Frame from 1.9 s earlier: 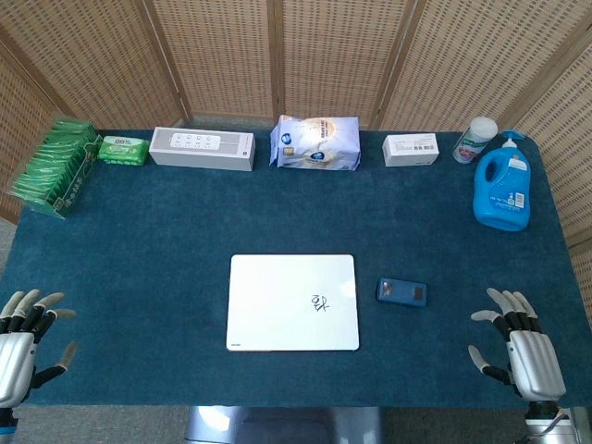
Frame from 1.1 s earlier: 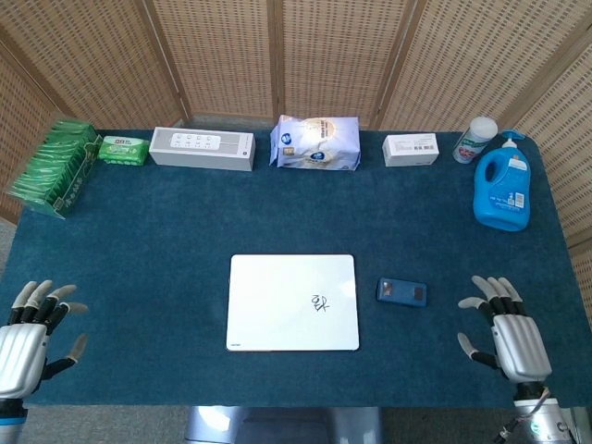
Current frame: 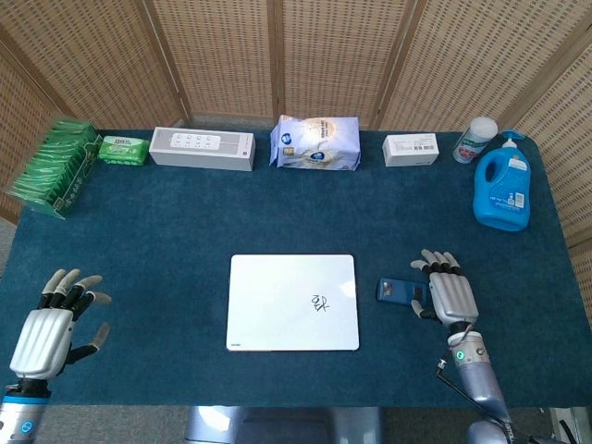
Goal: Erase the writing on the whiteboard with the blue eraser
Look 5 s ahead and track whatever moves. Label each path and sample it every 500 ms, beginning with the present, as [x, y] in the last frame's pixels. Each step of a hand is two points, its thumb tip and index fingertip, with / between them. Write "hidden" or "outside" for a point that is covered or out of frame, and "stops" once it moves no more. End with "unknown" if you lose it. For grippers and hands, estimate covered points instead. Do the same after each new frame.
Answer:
blue eraser: [401, 292] [401, 292] [401, 292] [401, 292] [401, 293] [401, 293] [399, 292] [386, 292] [344, 302] [311, 308] [297, 309]
left robot hand: [107, 324]/[110, 301] [108, 321]/[112, 297] [107, 321]/[110, 297] [105, 321]/[108, 298] [105, 320]/[107, 297] [102, 321]/[105, 297] [101, 320]/[104, 297] [99, 320]/[102, 296] [94, 319]/[97, 295] [88, 319]/[91, 295] [84, 319]/[87, 295]
right robot hand: [413, 301]/[412, 265] [409, 307]/[407, 269] [407, 309]/[405, 273] [407, 308]/[406, 277] [408, 307]/[407, 280] [407, 306]/[406, 280] [405, 305]/[404, 279] [392, 305]/[390, 278] [354, 315]/[347, 287] [322, 320]/[313, 291] [308, 320]/[297, 292]

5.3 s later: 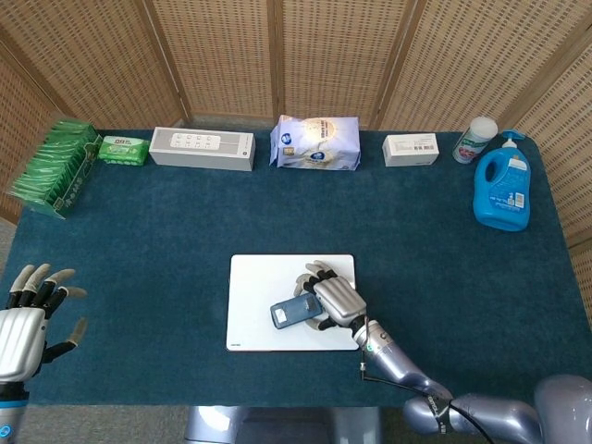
blue eraser: [296, 310] [296, 309] [298, 301] [316, 291] [313, 291] [314, 287] [321, 287] [330, 291] [335, 292] [326, 287] [337, 291]
small whiteboard: [292, 302] [292, 302] [291, 301] [307, 293] [310, 293] stops
right robot hand: [307, 321]/[295, 294] [306, 320]/[295, 293] [308, 312]/[298, 286] [325, 303]/[317, 276] [324, 302]/[314, 275] [324, 299]/[314, 272] [331, 299]/[323, 272] [339, 303]/[332, 276] [344, 304]/[337, 277] [335, 298]/[327, 271] [346, 303]/[340, 277]

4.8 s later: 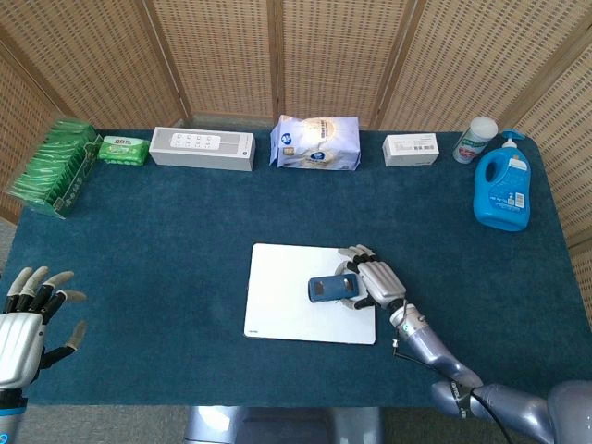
blue eraser: [333, 288] [343, 297] [348, 302] [342, 293] [347, 301] [351, 303] [345, 295] [340, 302] [344, 313] [343, 313] [335, 304]
right robot hand: [342, 300]/[337, 273] [352, 309]/[346, 282] [357, 314]/[352, 288] [351, 305]/[345, 277] [355, 313]/[351, 286] [359, 315]/[353, 288] [354, 308]/[348, 281] [350, 315]/[343, 287] [354, 326]/[347, 298] [353, 326]/[346, 298] [345, 316]/[337, 288]

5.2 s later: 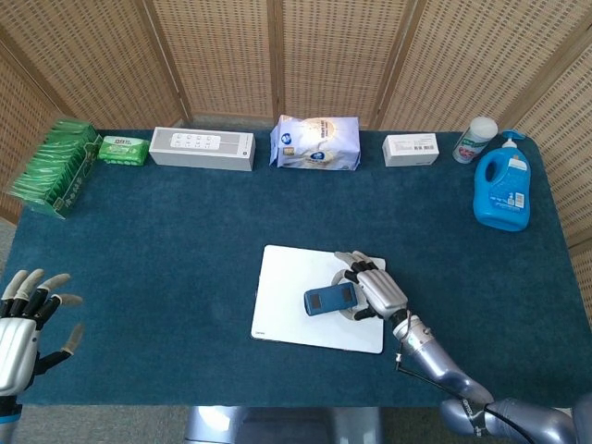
blue eraser: [330, 299] [335, 303] [339, 307] [339, 302] [340, 305] [338, 302] [336, 299] [345, 309] [352, 320] [341, 316] [330, 307]
right robot hand: [341, 311]/[333, 283] [345, 316]/[338, 288] [350, 319]/[342, 291] [349, 314]/[340, 285] [351, 316]/[341, 288] [349, 312]/[339, 285] [347, 309]/[337, 283] [356, 320]/[346, 293] [364, 330]/[354, 303] [352, 326]/[342, 299] [342, 317]/[331, 290]

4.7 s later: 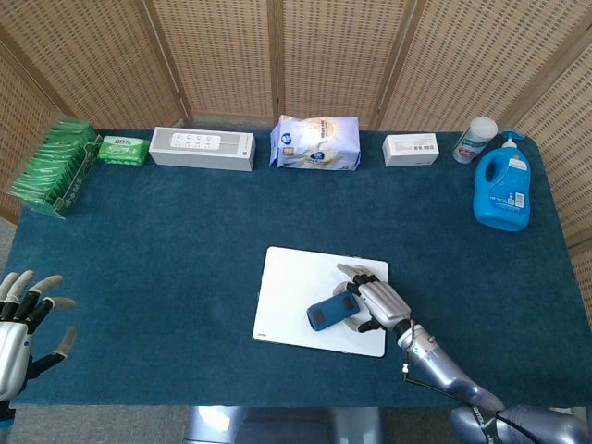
blue eraser: [333, 311] [327, 304] [335, 317] [342, 322] [351, 311] [362, 314] [364, 320] [354, 317] [354, 317] [356, 321] [343, 314]
small whiteboard: [323, 302] [323, 302] [329, 311] [333, 316] [334, 316] [334, 316] [334, 316] [334, 316] [333, 316] [330, 314] [327, 314]
right robot hand: [345, 321]/[334, 294] [339, 314]/[328, 288] [347, 327]/[336, 300] [354, 333]/[344, 306] [363, 322]/[353, 295] [374, 325]/[364, 297] [376, 332]/[366, 304] [365, 327]/[355, 300] [365, 327]/[355, 301] [367, 331]/[357, 305] [355, 324]/[344, 297]

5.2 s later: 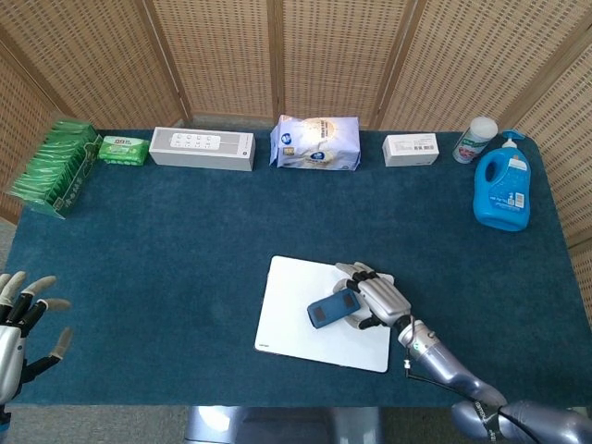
blue eraser: [334, 308] [356, 314] [357, 321] [345, 315] [337, 299] [354, 283] [391, 286] [414, 287] stops
left robot hand: [69, 328]/[70, 305] [79, 327]/[80, 303] [80, 326]/[81, 303] [75, 327]/[76, 304] [74, 328]/[75, 305] [86, 328]/[88, 304] [84, 328]/[86, 304] [91, 327]/[92, 303] [92, 326]/[93, 302] [71, 324]/[71, 295] [71, 334]/[72, 306]
right robot hand: [346, 318]/[334, 291] [368, 324]/[357, 297] [368, 332]/[358, 304] [357, 325]/[346, 298] [349, 310]/[337, 282] [366, 294]/[355, 266] [400, 299]/[394, 270] [423, 300]/[418, 272] [423, 297]/[427, 249] [462, 297]/[464, 257] [513, 340]/[521, 303]

